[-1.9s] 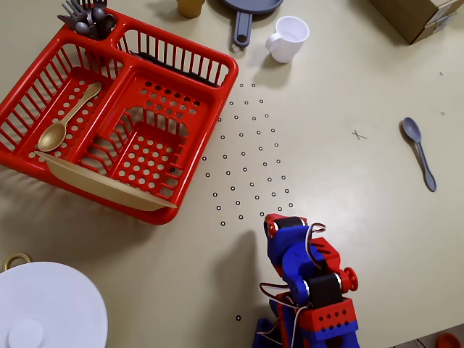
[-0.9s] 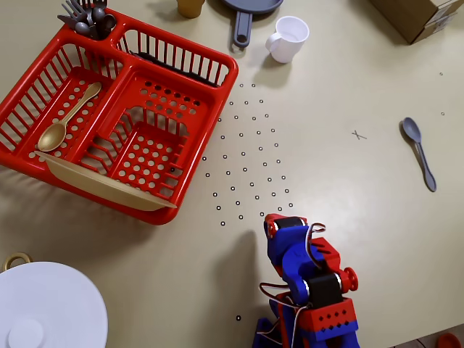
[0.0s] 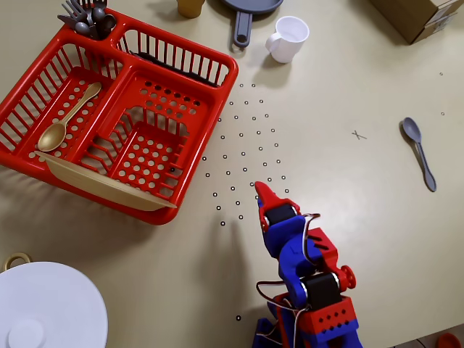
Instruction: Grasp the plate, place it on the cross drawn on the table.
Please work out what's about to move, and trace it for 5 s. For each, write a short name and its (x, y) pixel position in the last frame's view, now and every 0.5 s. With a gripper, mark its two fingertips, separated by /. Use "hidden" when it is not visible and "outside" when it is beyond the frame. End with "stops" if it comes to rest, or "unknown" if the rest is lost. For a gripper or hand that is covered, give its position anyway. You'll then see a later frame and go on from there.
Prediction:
yellow plate: (106, 183) (106, 183) (106, 183) (106, 183) (108, 177) (103, 164) (98, 148) (92, 132) (149, 79) (271, 106) (332, 118)
red dish rack: (117, 116) (117, 116) (117, 116) (117, 116) (117, 116) (119, 113) (120, 109) (122, 106) stops
gold spoon: (67, 120) (67, 120) (67, 120) (67, 120) (67, 120) (69, 115) (72, 110) (75, 104) stops
red and blue gripper: (257, 183)/(259, 199) (212, 145)/(250, 142) (168, 181)/(223, 145) (130, 212)/(171, 175) (102, 197)/(124, 173) (93, 179)/(110, 162) (87, 162)/(102, 149) (81, 144)/(94, 136) (149, 111)/(165, 103) (268, 136)/(278, 125) (326, 142)/(335, 130)

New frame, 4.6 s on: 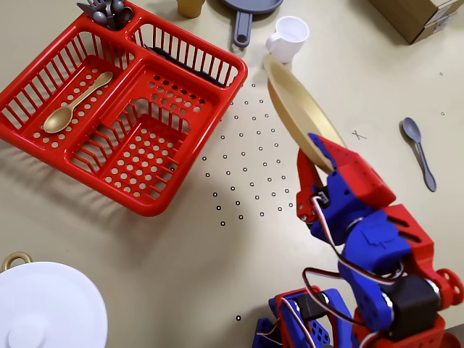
yellow plate: (307, 118) (341, 118) (369, 115) (372, 112) (364, 128) (357, 133) stops
red and blue gripper: (302, 147)/(310, 134) (335, 140)/(344, 129) (360, 133)/(372, 123) (362, 131)/(373, 123) (350, 145)/(361, 136) (343, 150)/(353, 142) (326, 163)/(343, 150) (296, 154)/(303, 155) (262, 135)/(266, 142) (260, 162)/(259, 168) (261, 186)/(259, 191)

